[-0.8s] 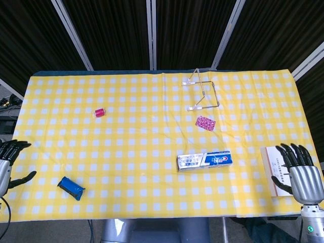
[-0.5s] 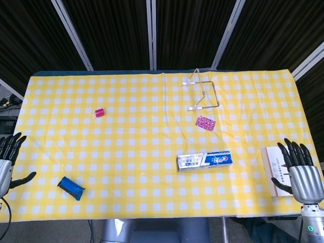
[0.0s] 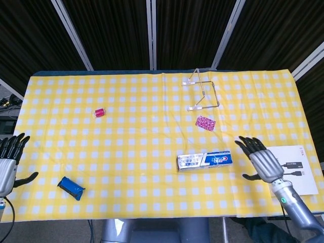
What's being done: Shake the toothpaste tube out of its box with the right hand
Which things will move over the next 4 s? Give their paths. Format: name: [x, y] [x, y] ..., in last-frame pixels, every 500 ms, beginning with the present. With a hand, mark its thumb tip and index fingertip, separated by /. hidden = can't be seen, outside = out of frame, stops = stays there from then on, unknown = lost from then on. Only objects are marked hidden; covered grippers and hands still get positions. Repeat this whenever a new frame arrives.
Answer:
blue and white toothpaste box: [205, 160] [203, 160] [202, 158] [205, 144] [216, 123] [225, 112] [227, 110] [209, 136] [201, 151]
right robot hand: [243, 175]/[235, 141] [225, 169]/[218, 146] [211, 164]/[204, 148] [215, 149]/[206, 134] [218, 131]/[206, 124] [227, 120]/[216, 114] [237, 118]/[227, 105] [221, 143]/[214, 127] [221, 157]/[211, 130]

